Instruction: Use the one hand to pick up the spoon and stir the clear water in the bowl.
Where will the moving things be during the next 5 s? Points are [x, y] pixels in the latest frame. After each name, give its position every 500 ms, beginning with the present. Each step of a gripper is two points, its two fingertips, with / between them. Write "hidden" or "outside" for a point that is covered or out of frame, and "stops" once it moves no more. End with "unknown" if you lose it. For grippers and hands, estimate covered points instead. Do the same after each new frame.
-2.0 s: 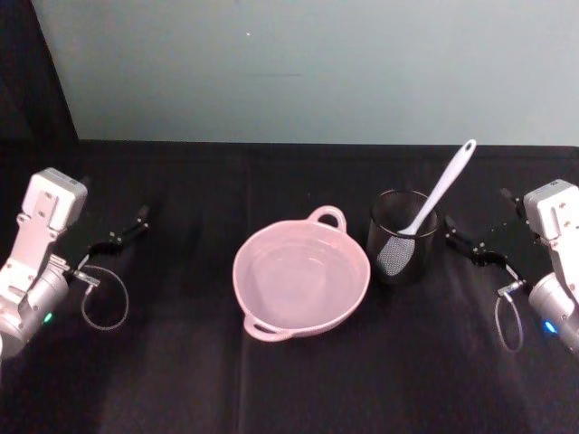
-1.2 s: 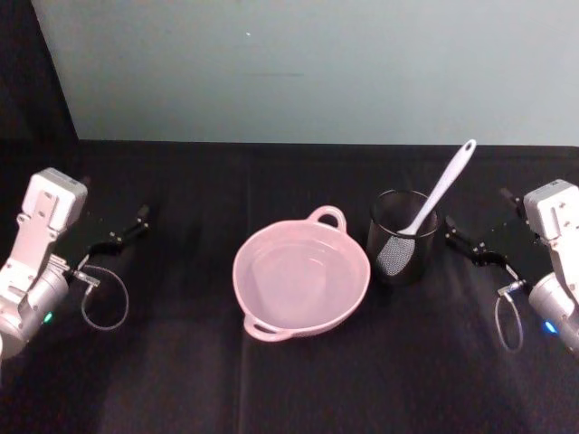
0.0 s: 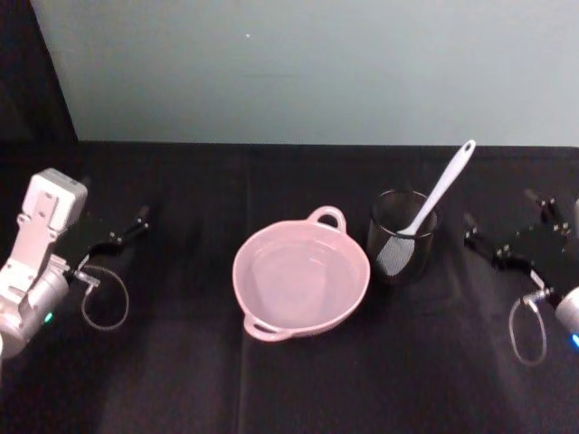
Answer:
white spatula spoon: [424, 213] [424, 213] [424, 213] [424, 213] [424, 213] [424, 210] [426, 185] [428, 143] [428, 137] [429, 131] [407, 135]
robot's right gripper: [465, 216]/[522, 193] [458, 173]/[504, 175] [448, 155]/[479, 169] [455, 145]/[478, 160] [456, 148]/[468, 155] [465, 150]/[468, 151] [454, 122]/[459, 122] [445, 66]/[450, 64] [445, 58]/[450, 55] [445, 59]/[450, 56] [431, 60]/[436, 57]

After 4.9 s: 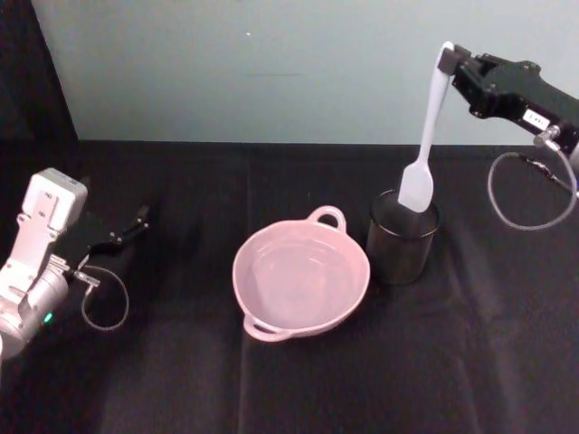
white spatula spoon: [428, 132] [323, 147] [288, 205] [280, 221] [296, 201] [325, 212] [305, 208] [284, 204] [312, 201] [303, 222] [274, 222]
robot's right gripper: [444, 60]/[449, 57] [331, 77]/[335, 74] [284, 149]/[289, 145] [267, 166]/[271, 162] [294, 137]/[299, 134] [318, 154]/[322, 150] [265, 172]/[269, 169] [269, 148]/[274, 145] [318, 140]/[322, 137] [296, 164]/[300, 160] [261, 163]/[265, 160]

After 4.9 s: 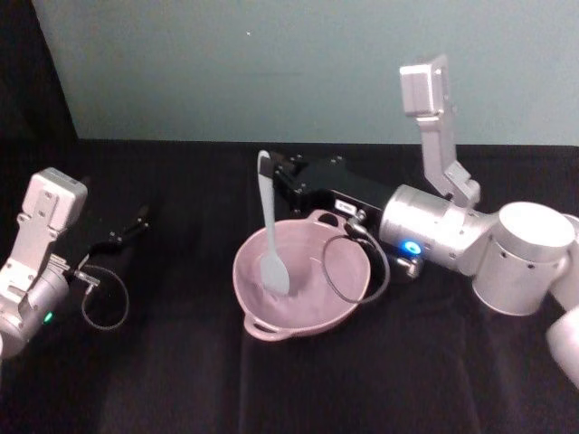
white spatula spoon: [271, 226] [289, 205] [322, 205] [280, 233] [295, 225] [309, 216] [316, 209] [293, 208] [286, 204] [324, 199] [295, 225]
robot's right gripper: [263, 166]/[268, 163] [290, 144]/[294, 141] [315, 145]/[319, 142] [265, 173]/[270, 169] [257, 153]/[261, 150] [321, 131]/[325, 129] [303, 156]/[308, 153] [240, 171]/[245, 167] [283, 141]/[288, 138] [324, 136]/[329, 134] [280, 174]/[284, 170]

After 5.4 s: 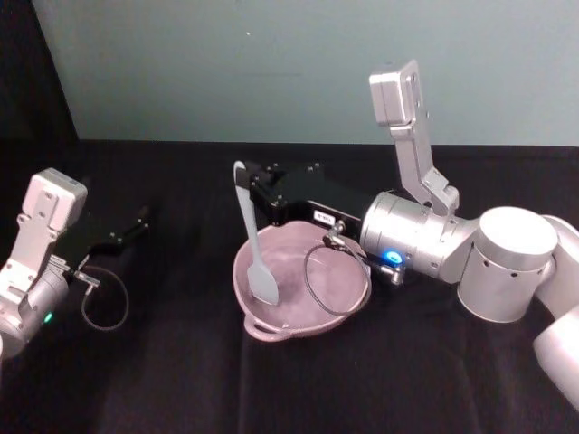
white spatula spoon: [253, 236] [281, 224] [308, 213] [307, 208] [287, 209] [284, 207] [328, 204] [287, 225] [266, 200] [308, 156] [360, 158]
robot's right gripper: [239, 178]/[244, 174] [266, 152]/[270, 149] [318, 140]/[323, 137] [272, 172]/[277, 169] [232, 167]/[237, 163] [280, 145]/[285, 142] [332, 141]/[337, 138] [264, 177]/[269, 173] [246, 154]/[251, 150] [312, 52]/[317, 47] [394, 47]/[399, 43]

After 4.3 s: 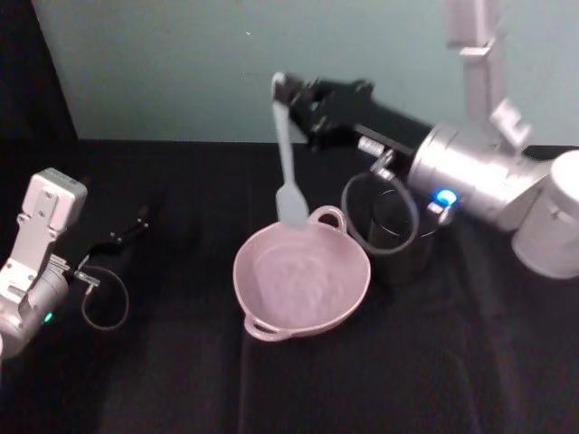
white spatula spoon: [287, 155] [339, 157] [392, 160] [416, 182] [414, 197] [416, 206] [420, 210] [424, 214] stops
robot's right gripper: [277, 92]/[283, 88] [369, 30]/[375, 26] [414, 78]/[419, 76] [438, 119]/[443, 118] [441, 137]/[444, 137] [445, 145]/[448, 146] [453, 157]/[465, 159] [468, 172]/[502, 170] [493, 199]/[539, 184] [462, 206]/[504, 187] [457, 216]/[499, 196]

